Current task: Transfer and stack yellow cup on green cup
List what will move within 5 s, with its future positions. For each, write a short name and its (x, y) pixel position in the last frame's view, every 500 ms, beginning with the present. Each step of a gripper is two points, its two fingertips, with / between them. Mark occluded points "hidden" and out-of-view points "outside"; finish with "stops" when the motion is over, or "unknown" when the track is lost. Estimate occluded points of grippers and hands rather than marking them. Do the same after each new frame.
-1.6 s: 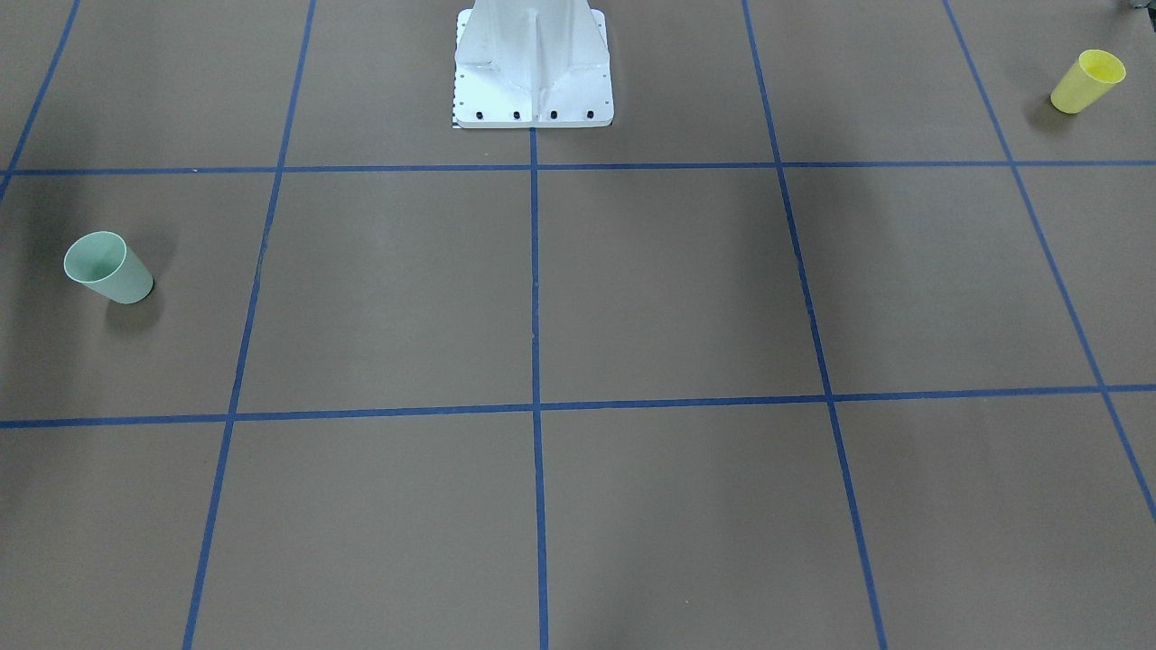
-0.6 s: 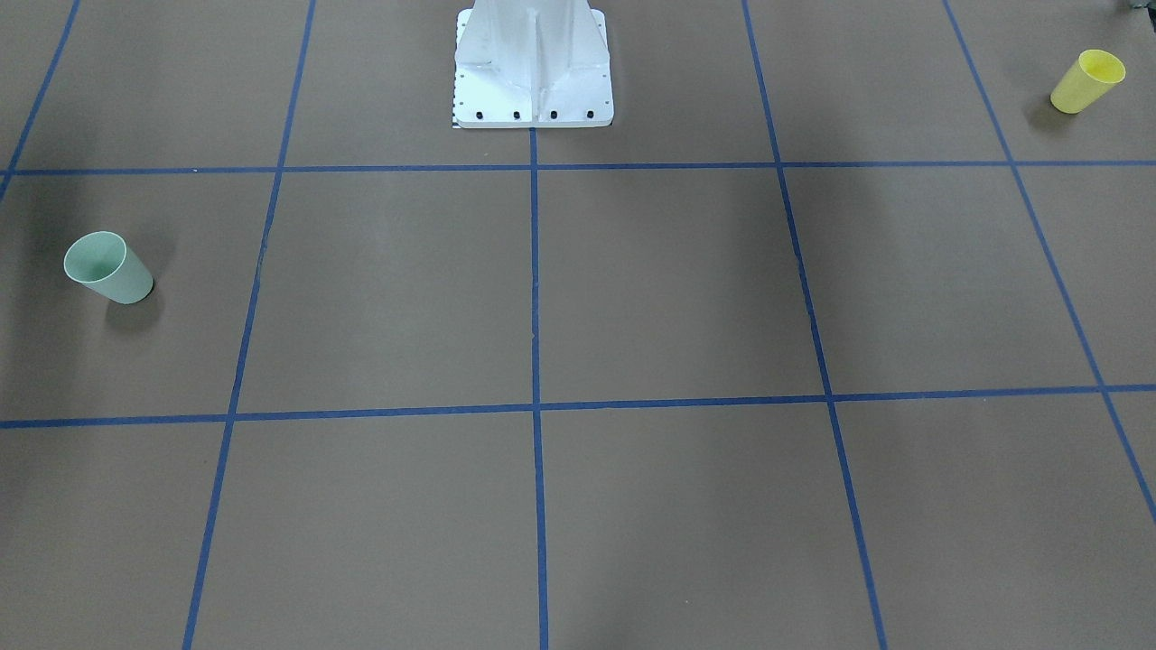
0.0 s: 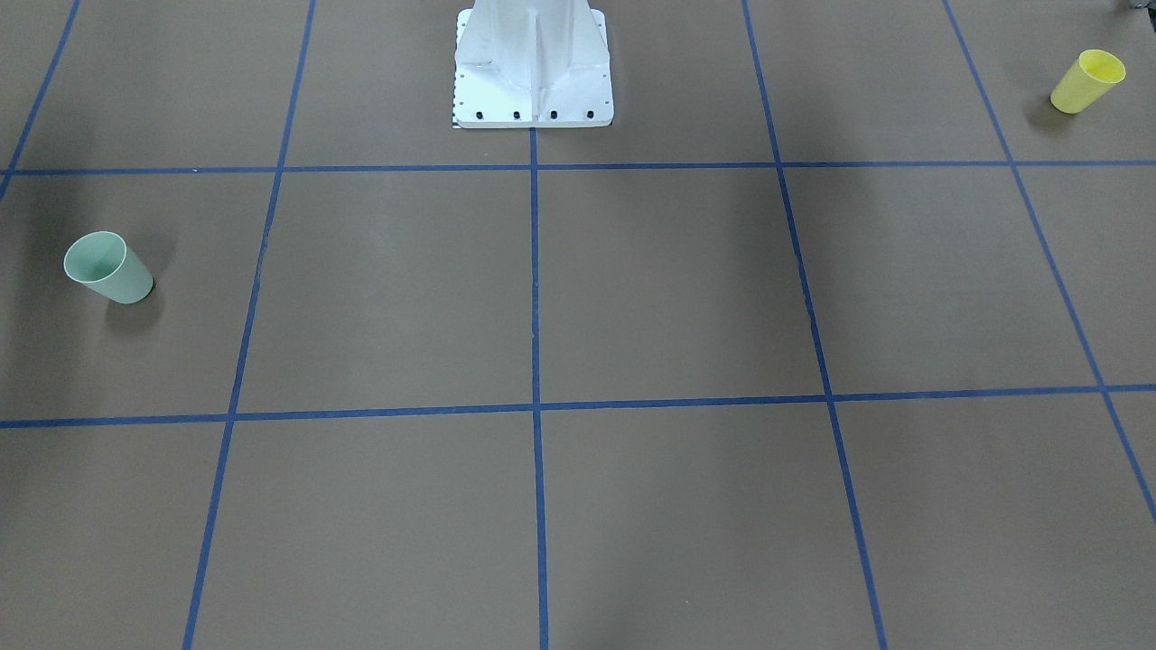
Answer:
robot's left gripper: outside outside outside outside outside outside (1137, 160)/(1140, 213) (1086, 131)/(1113, 175) (1056, 94)/(1086, 131) (1050, 80)/(1079, 115) (1055, 72)/(1085, 106)

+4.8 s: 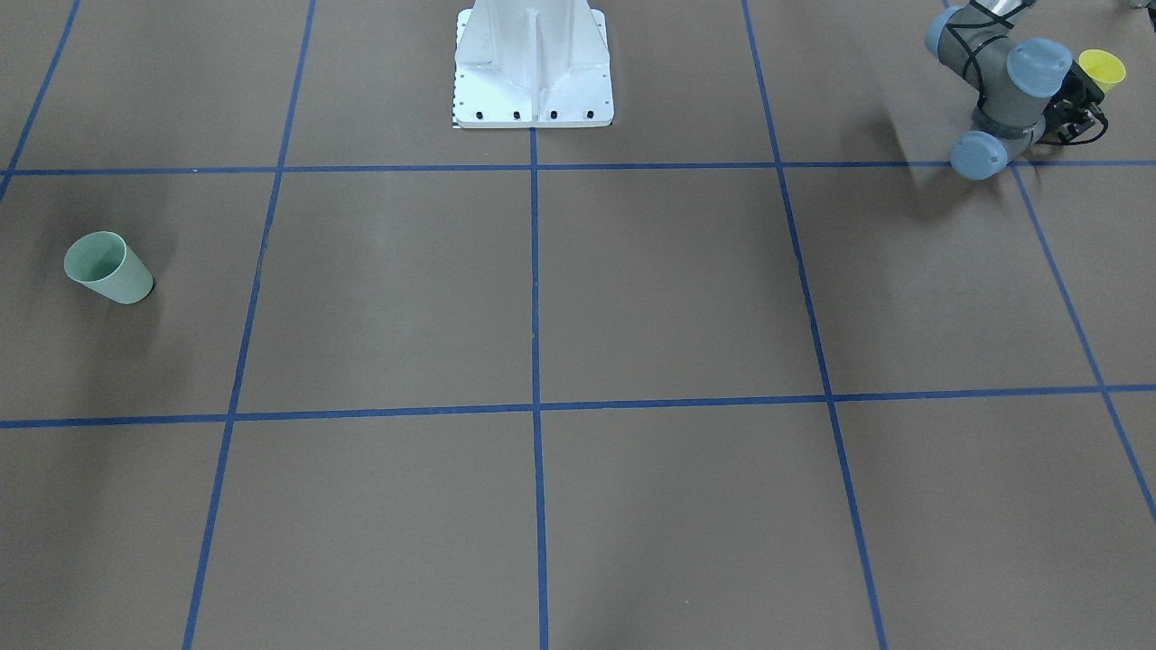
yellow cup: (1087, 81) (1087, 81) (1087, 81) (1087, 81) hidden hidden hidden (1124, 269) (1034, 293) (888, 332) (741, 372)
robot's left gripper: (1054, 73)/(1084, 107) (1053, 73)/(1083, 107) (1061, 72)/(1092, 105) (1062, 74)/(1090, 101) (1080, 65)/(1107, 90) (1116, 49)/(1135, 80) (1144, 86)/(1154, 123) (1143, 204)/(1141, 245) (1065, 332)/(1035, 367) (943, 411)/(890, 422) (783, 417)/(725, 405)

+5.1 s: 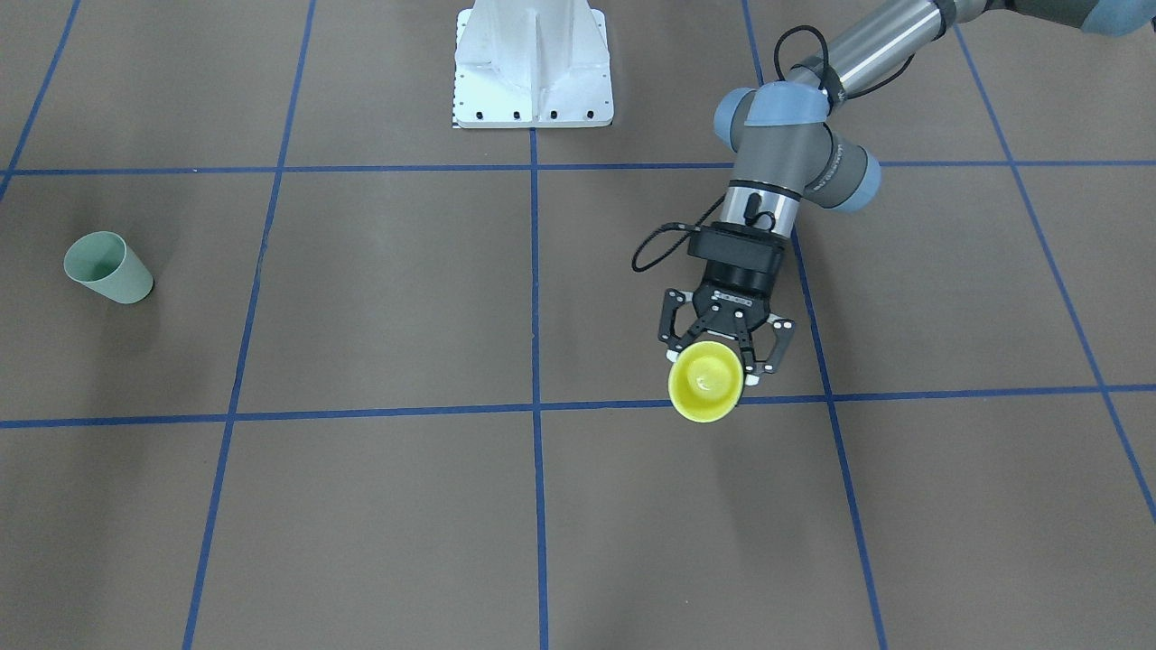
yellow cup: (706, 381) (628, 339) (551, 297) (519, 275) (505, 261) (492, 242) (481, 217) (472, 205) (465, 198) stops
robot's left gripper: (736, 407)/(681, 389) (611, 359)/(567, 327) (569, 331)/(530, 296) (537, 307)/(509, 269) (523, 300)/(500, 262) (514, 287)/(492, 248) (497, 258)/(477, 219) (483, 240)/(465, 201) (480, 240)/(462, 200) stops
robot's right gripper: outside (23, 293)/outside (58, 296)/outside (174, 279)/(100, 285) (265, 241)/(194, 262) (347, 225)/(279, 256) (415, 222)/(349, 256) (446, 219)/(380, 254) (462, 204)/(398, 237) (473, 189)/(410, 222) (474, 190)/(415, 221)

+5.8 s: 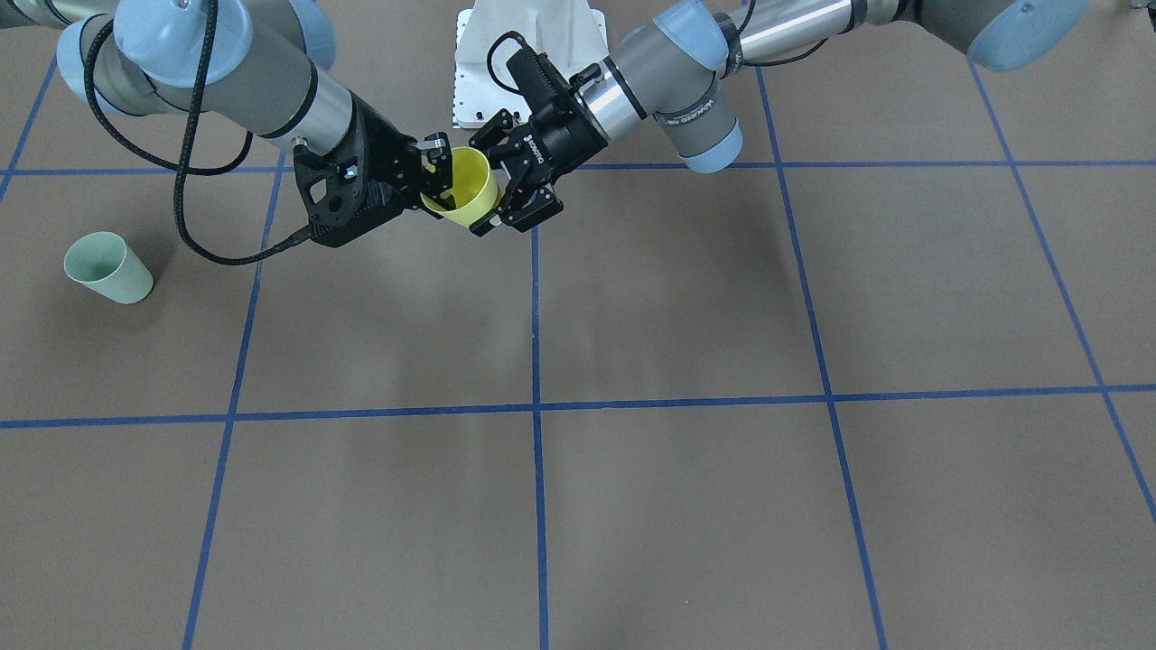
yellow cup: (459, 186) (459, 183) (426, 187) (369, 195) (272, 212) (84, 250) (70, 230) (76, 209) (68, 219) (59, 229) (57, 236)
robot's left gripper: (472, 230)/(454, 190) (471, 230)/(452, 189) (473, 234)/(448, 194) (476, 236)/(449, 193) (495, 253)/(457, 207) (527, 280)/(477, 234) (571, 322)/(513, 277) stops
robot's right gripper: (455, 206)/(441, 213) (448, 205)/(443, 207) (429, 203)/(425, 205) (352, 209)/(349, 211) (172, 262)/(169, 262) (61, 266)/(58, 266) (61, 215)/(58, 214) (68, 208)/(65, 207) (66, 216)/(63, 215) (53, 226)/(50, 225) (47, 238)/(44, 237)

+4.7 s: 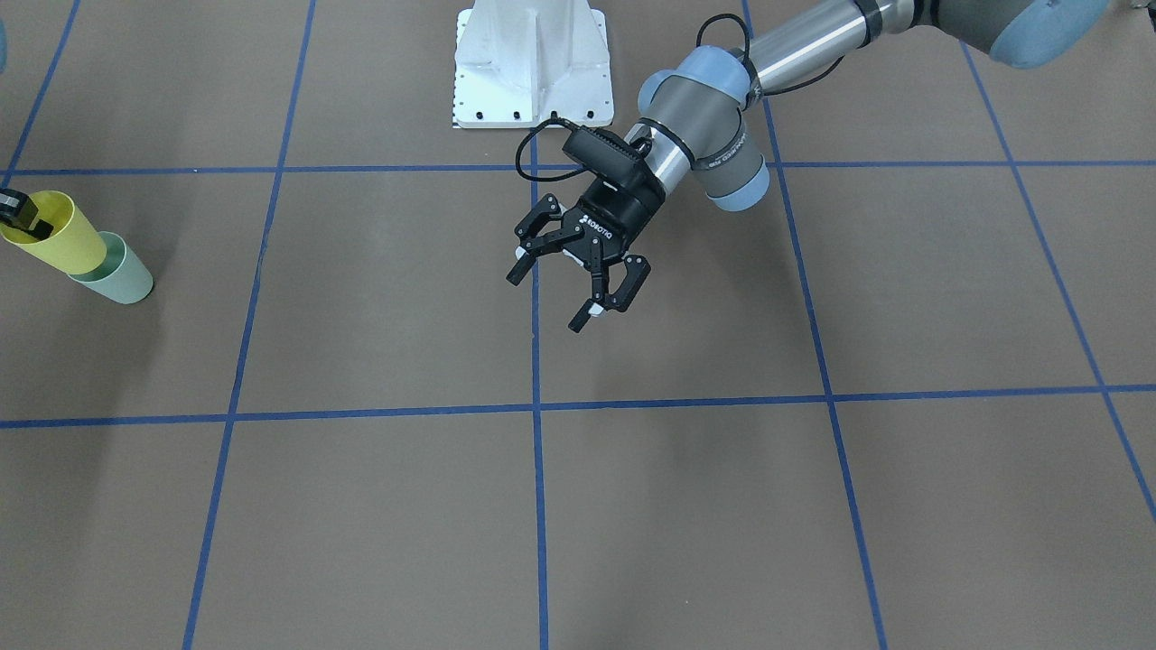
yellow cup: (56, 233) (57, 238) (61, 239) (71, 239) (99, 258) stops
robot's left gripper: (571, 330)/(514, 285) (571, 330)/(514, 286) (571, 330)/(514, 286) (570, 329)/(513, 285) (569, 328)/(512, 284) (581, 338)/(523, 295) (692, 412)/(624, 378) (917, 486)/(832, 459) (1088, 464)/(996, 444) outside/(1106, 399) outside/(1129, 354)
robot's right gripper: (48, 232)/(45, 231) (47, 239)/(44, 238) (53, 236)/(50, 236) (58, 236)/(56, 235) (69, 238)/(44, 232) (79, 238)/(24, 227) (76, 244)/(19, 234) (67, 256)/(9, 245) (57, 282)/outside (28, 307)/outside outside

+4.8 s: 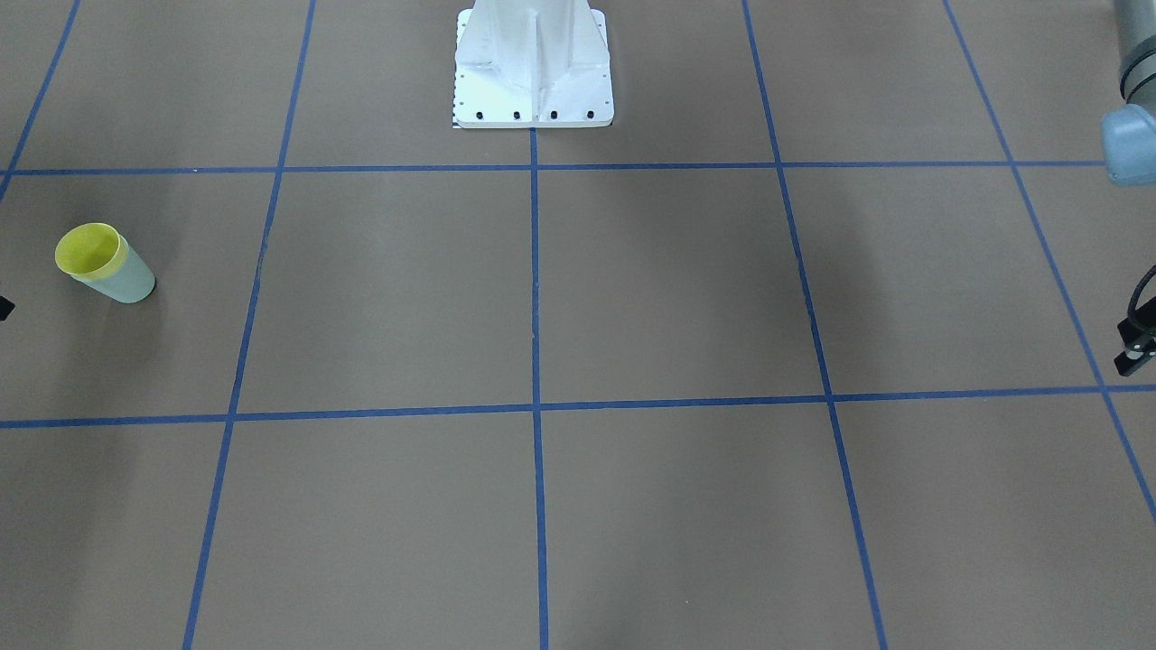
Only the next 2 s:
robot's left gripper: outside/(1125, 372) outside/(1146, 311) outside outside outside
robot's right gripper: (8, 311)/outside outside outside outside outside

